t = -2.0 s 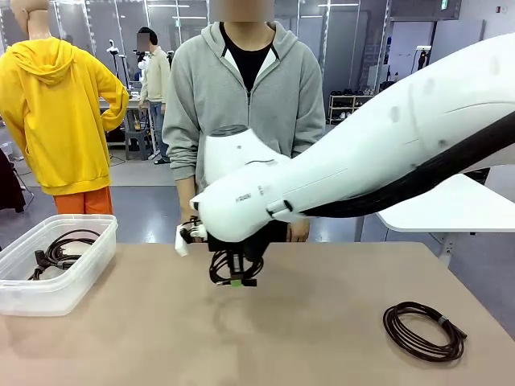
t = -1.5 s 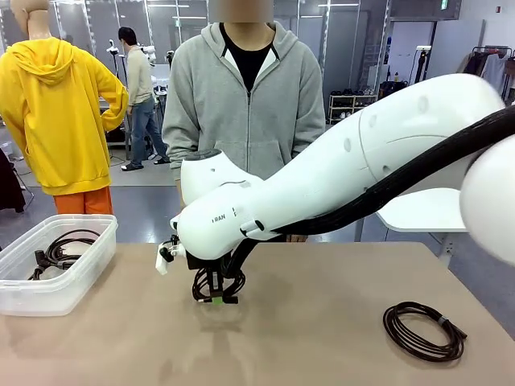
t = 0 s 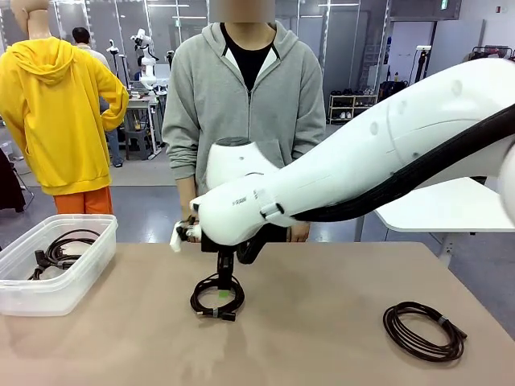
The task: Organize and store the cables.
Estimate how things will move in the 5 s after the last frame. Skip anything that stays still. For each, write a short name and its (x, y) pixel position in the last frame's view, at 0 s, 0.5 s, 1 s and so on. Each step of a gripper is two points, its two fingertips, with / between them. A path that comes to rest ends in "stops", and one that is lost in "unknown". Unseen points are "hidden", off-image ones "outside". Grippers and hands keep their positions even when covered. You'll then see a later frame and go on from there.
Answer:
small coiled black cable: (217, 296) (217, 296) (217, 296) (217, 296) (217, 296) (217, 296) (217, 296) (217, 296) (217, 296) (218, 294) (217, 286)
robot's left gripper: outside (12, 264)/(26, 237) (92, 268)/(103, 239) (176, 275)/(177, 246) (200, 288)/(200, 257) (202, 290)/(201, 259) (203, 302)/(206, 271) (210, 314)/(213, 283) (216, 315)/(215, 289) (219, 309)/(219, 304) (218, 307)/(218, 302)
robot's right gripper: (225, 267)/(222, 294) (282, 249)/(278, 277) (363, 244)/(360, 273) (447, 230)/(447, 258) (513, 256)/outside outside stops

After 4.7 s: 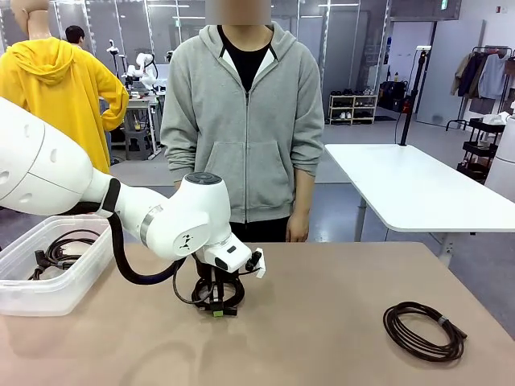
small coiled black cable: (218, 294) (218, 276) (221, 253) (218, 253) (179, 232) (84, 211) (34, 222) (48, 235) (52, 257) stops
robot's left gripper: (219, 313)/(219, 301) (218, 299)/(218, 295) (219, 268)/(220, 262) (216, 269)/(217, 263) (180, 252)/(181, 246) (71, 229)/(73, 223) (20, 247)/(21, 241) (42, 250)/(43, 243) (42, 260)/(44, 239) (40, 260)/(42, 235) (41, 259)/(43, 235)

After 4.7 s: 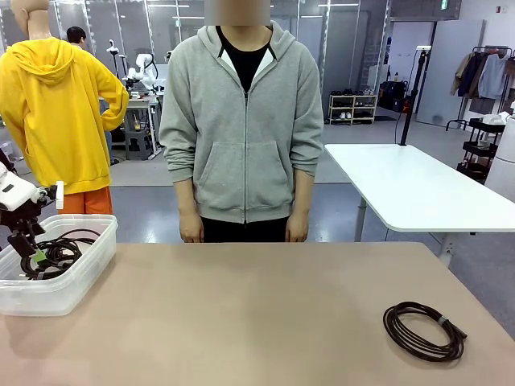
robot's left gripper: (40, 259)/(41, 234) (41, 259)/(43, 235) (41, 259)/(43, 235) (41, 259)/(43, 235) (42, 254)/(42, 230) (38, 246)/(35, 221) (46, 271)/(50, 242) stops
robot's right gripper: outside outside outside outside outside outside outside outside outside (490, 243)/(479, 261) (461, 254)/(438, 263)

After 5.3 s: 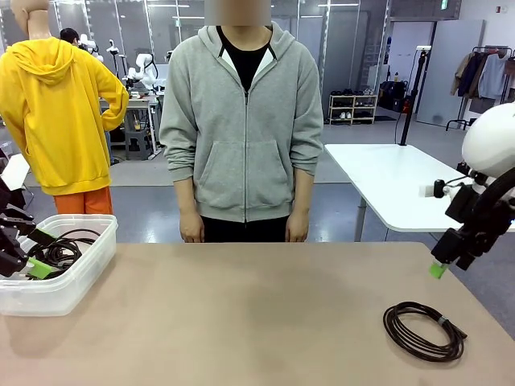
large coiled black cable: (424, 331) (424, 331) (424, 331) (423, 331) (423, 331) (422, 327) (420, 311) (418, 295) (416, 290) (366, 286) (300, 291)
robot's right gripper: (461, 271)/(435, 277) (466, 312)/(437, 316) (462, 323)/(431, 327) (457, 320)/(429, 323) (450, 322)/(430, 325) (442, 322)/(437, 323) (442, 301)/(437, 301) (441, 279)/(435, 279) (441, 283)/(436, 283) (400, 279)/(395, 280) (310, 268)/(305, 269)

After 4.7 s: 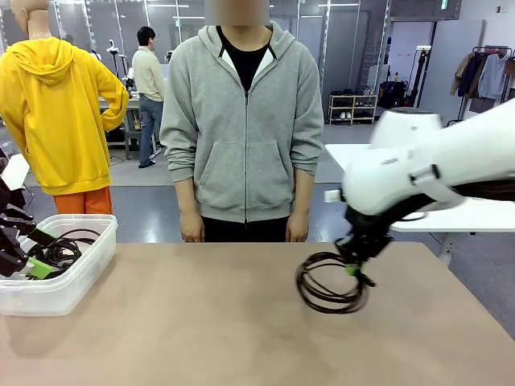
large coiled black cable: (333, 283) (279, 296) (224, 310) (203, 318) (205, 324) stops
robot's right gripper: (361, 273)/(356, 274) (277, 278)/(272, 279) (231, 304)/(226, 305) (231, 310)/(223, 312) (243, 304)/(211, 309) (250, 286)/(215, 291) (296, 243)/(260, 246) (379, 241)/(356, 249) (458, 254)/(444, 270) (471, 243)/(456, 258) (472, 245)/(456, 260)

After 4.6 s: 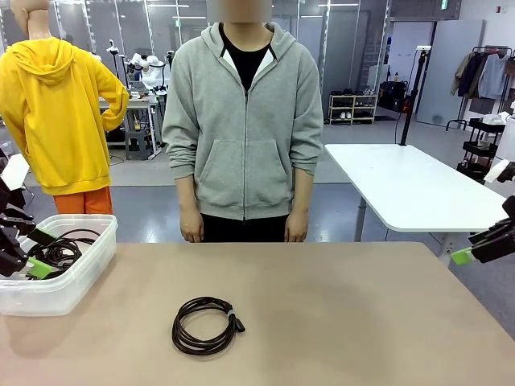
robot's left gripper: (47, 273)/(53, 243) (55, 273)/(60, 243) (166, 265)/(162, 239) (228, 263)/(216, 241) (232, 265)/(214, 245) (234, 265)/(214, 245) (258, 276)/(221, 272) (255, 287)/(217, 292) (249, 304)/(212, 310) (248, 314)/(219, 319) (243, 313)/(224, 317)

